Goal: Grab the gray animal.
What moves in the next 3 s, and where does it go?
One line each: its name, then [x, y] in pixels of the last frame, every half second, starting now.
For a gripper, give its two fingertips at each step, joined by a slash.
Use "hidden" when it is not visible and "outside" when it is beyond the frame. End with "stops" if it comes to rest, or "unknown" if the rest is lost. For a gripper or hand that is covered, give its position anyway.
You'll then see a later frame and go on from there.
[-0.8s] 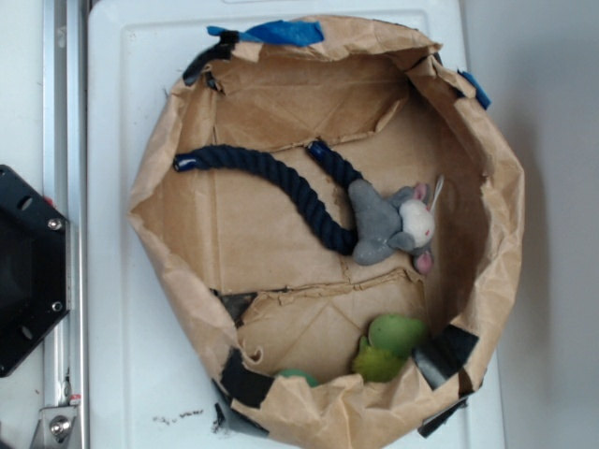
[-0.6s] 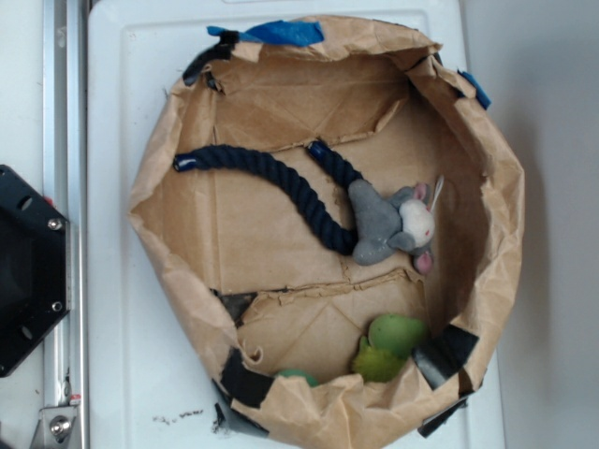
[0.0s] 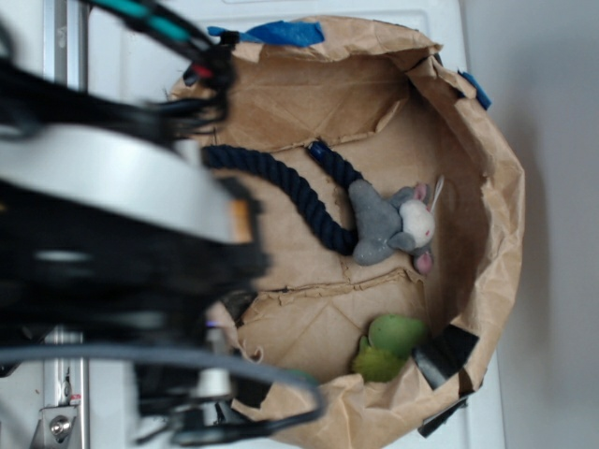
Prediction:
robot's right gripper: [187, 194]/[200, 326] [370, 184]/[387, 293] [361, 182]/[375, 272] [374, 189]/[390, 270] [386, 200]/[401, 268] [391, 213]/[400, 255] [377, 196]/[388, 240]

